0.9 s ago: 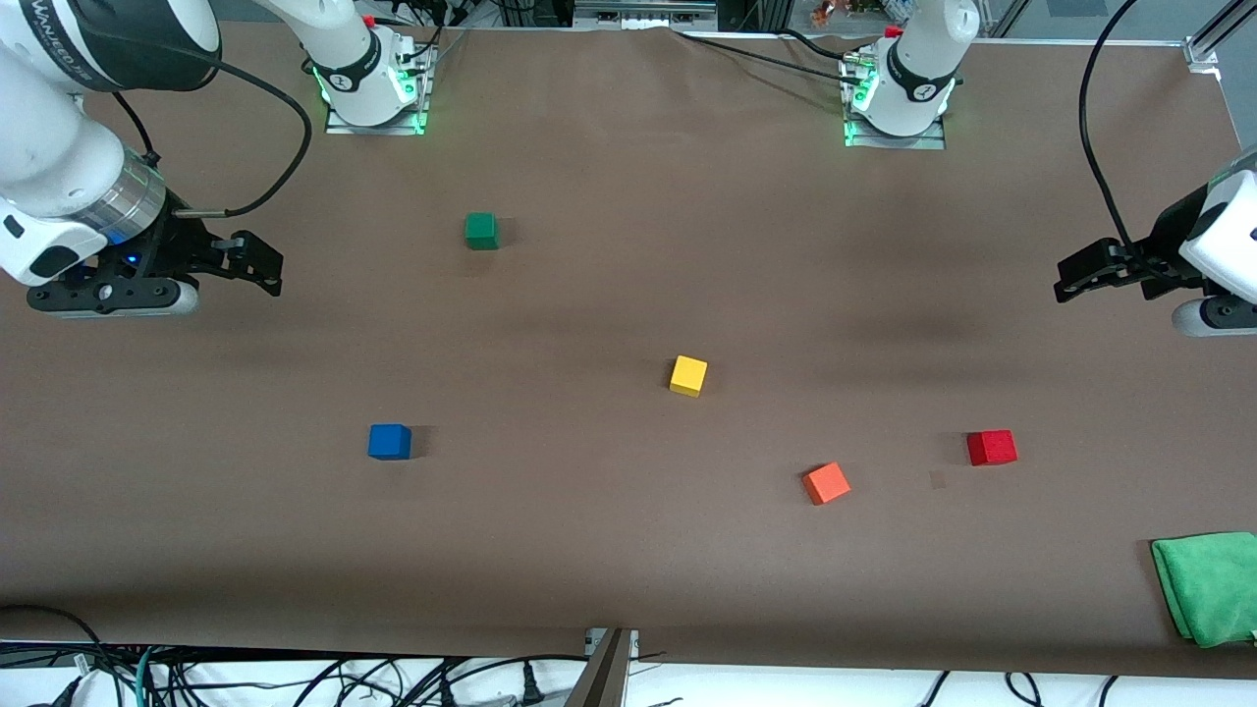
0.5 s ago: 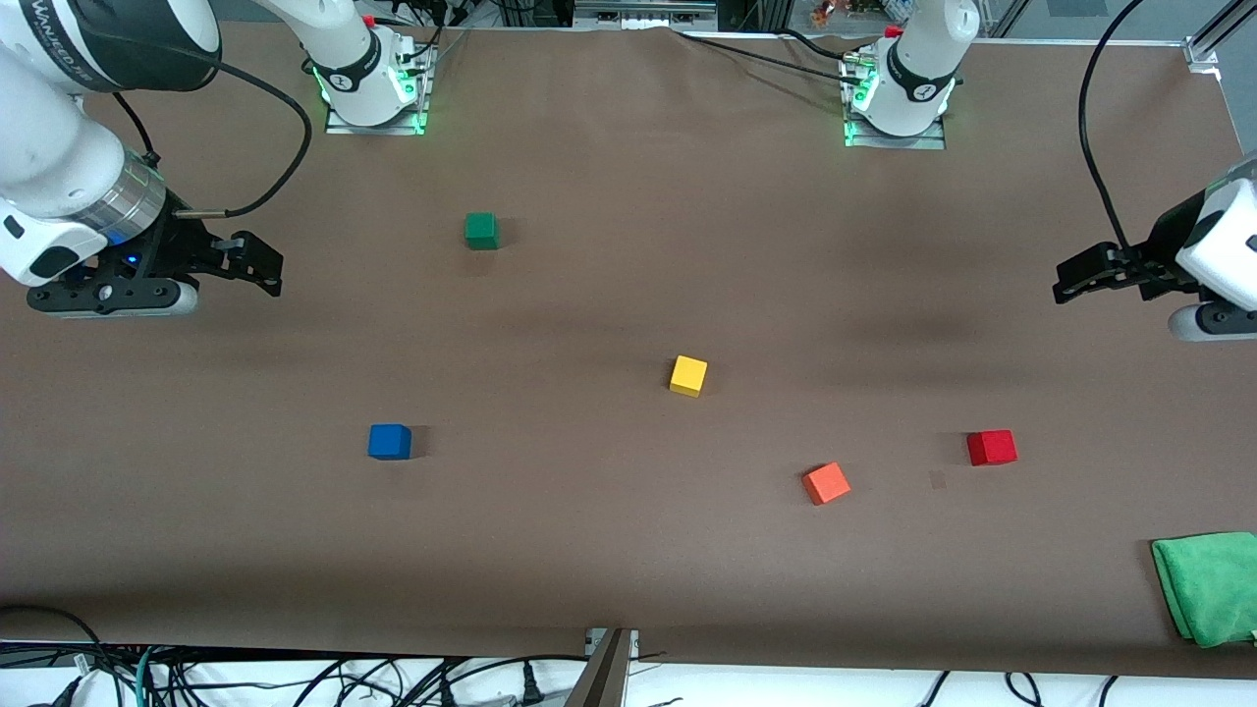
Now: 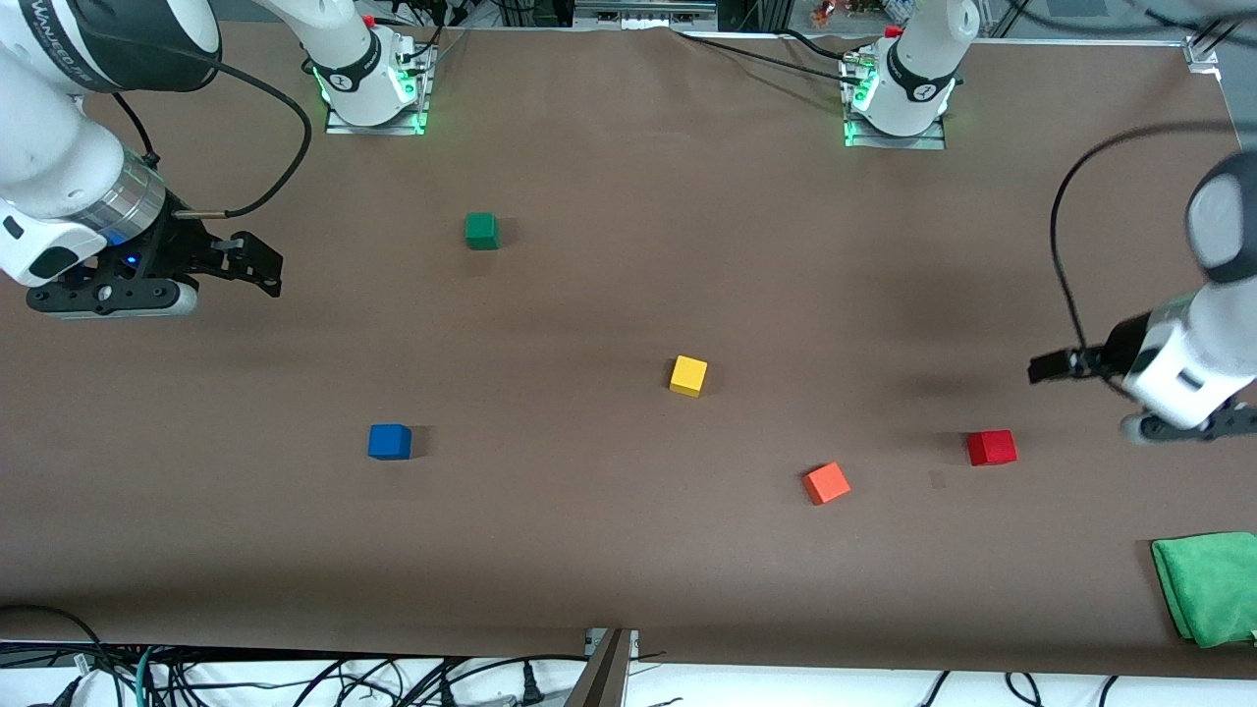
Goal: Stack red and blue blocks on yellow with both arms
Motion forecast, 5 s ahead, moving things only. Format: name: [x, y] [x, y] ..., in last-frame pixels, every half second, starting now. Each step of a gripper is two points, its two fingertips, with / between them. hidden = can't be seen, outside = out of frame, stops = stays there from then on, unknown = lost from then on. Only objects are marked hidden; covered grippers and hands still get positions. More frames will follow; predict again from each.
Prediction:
red block: [992, 448] [992, 448] [992, 448] [989, 448] [944, 439] [822, 401] [699, 363] stops
robot's left gripper: [1030, 379]/[1097, 373] [978, 443]/[1033, 439] [976, 447]/[1030, 447] [974, 447]/[1011, 447] [945, 442]/[977, 445] [787, 387]/[821, 395] [680, 339]/[711, 349] [678, 356]/[708, 367] stops
robot's right gripper: [199, 293]/[274, 291] [199, 293]/[274, 292] [198, 294]/[273, 292] [189, 304]/[267, 302] [193, 309]/[270, 307] [215, 321]/[289, 319] [280, 362]/[347, 359] [347, 417]/[405, 414] [365, 434]/[417, 429] [367, 442]/[412, 438] [380, 446]/[410, 444]

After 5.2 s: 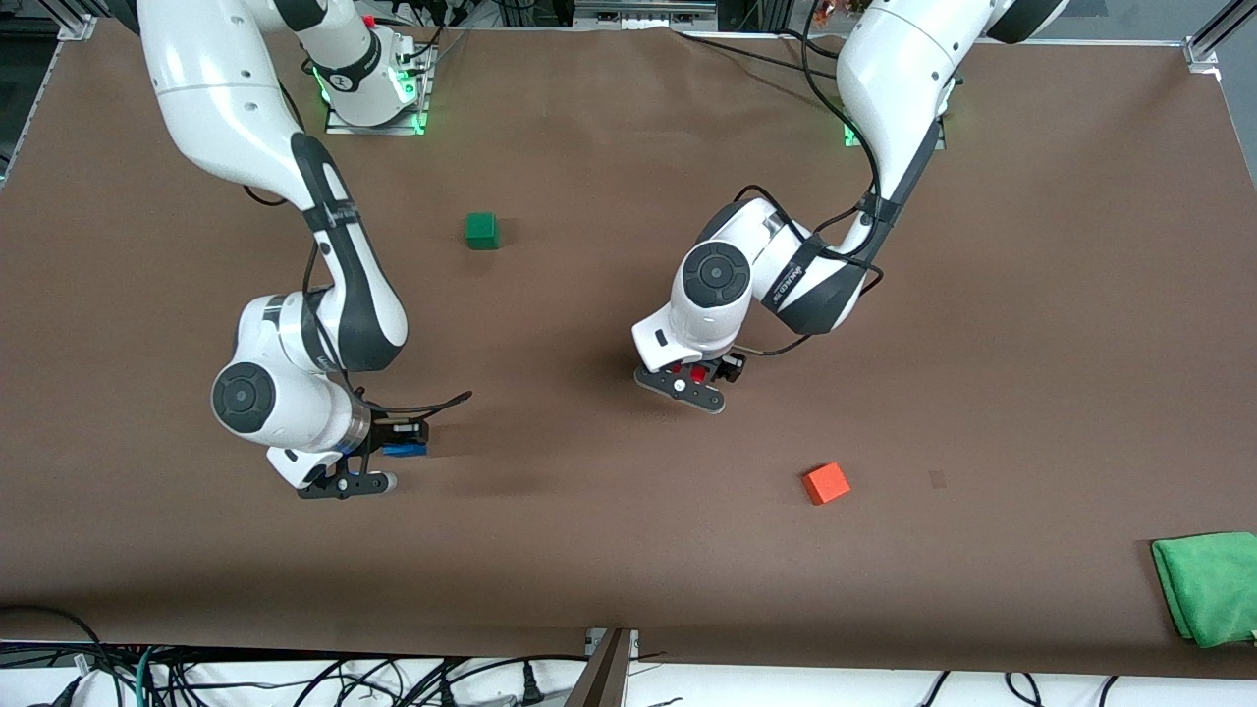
blue block: [405, 438] [500, 405] [621, 364] [691, 344] [689, 355] stops
robot's left gripper: [669, 358]/[711, 374] [702, 378]/[763, 394] [899, 398]/[974, 400] [1080, 304]/[1167, 302] [1096, 296]/[1176, 290] stops
robot's right gripper: [390, 439]/[421, 437] [477, 404]/[511, 410] [610, 354]/[640, 367] [678, 335]/[706, 350] [677, 344]/[704, 359] [678, 355]/[705, 370] [674, 357]/[708, 375] [640, 356]/[690, 383] [464, 358]/[526, 384] [273, 265]/[343, 274] [207, 228]/[281, 228]

